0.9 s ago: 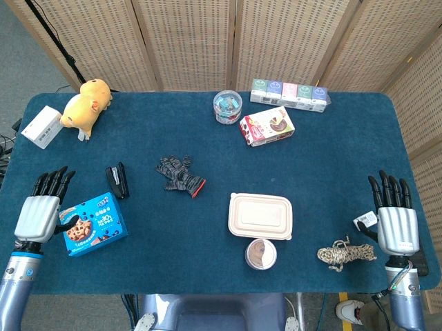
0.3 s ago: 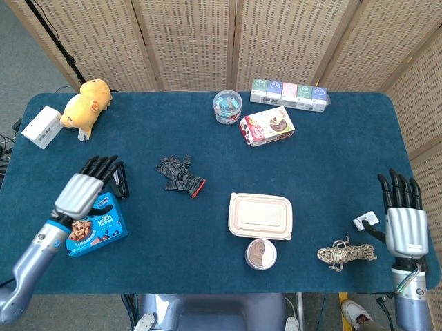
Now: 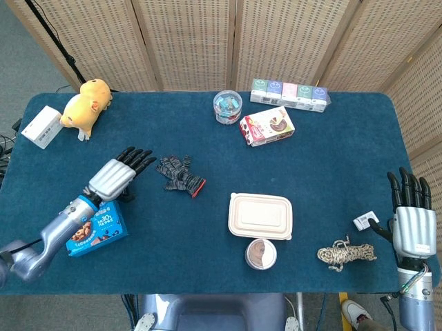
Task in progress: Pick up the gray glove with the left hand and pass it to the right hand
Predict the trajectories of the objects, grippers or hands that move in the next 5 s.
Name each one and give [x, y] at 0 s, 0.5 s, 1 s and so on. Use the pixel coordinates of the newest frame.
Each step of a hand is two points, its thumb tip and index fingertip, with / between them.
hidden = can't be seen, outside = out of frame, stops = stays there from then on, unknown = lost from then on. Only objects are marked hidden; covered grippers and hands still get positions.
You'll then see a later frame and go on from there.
gray knit glove with red cuff: [180, 177] [180, 177] [180, 177] [182, 176] [182, 175] [205, 172] [225, 171] [235, 172] [239, 172] stops
left robot hand: [134, 197]/[156, 159] [164, 194]/[191, 162] [180, 189]/[205, 161] [188, 183]/[199, 170] [189, 181]/[197, 171] [212, 178]/[221, 169] [232, 178]/[242, 169] [242, 180]/[252, 171] [246, 181]/[256, 172] stops
right robot hand: [369, 220]/[389, 173] [375, 218]/[396, 172] [378, 217]/[401, 171] [379, 217]/[404, 170] [367, 221]/[386, 174] [324, 230]/[319, 186] [285, 236]/[267, 196] [267, 236]/[248, 197] [263, 233]/[245, 194] stops

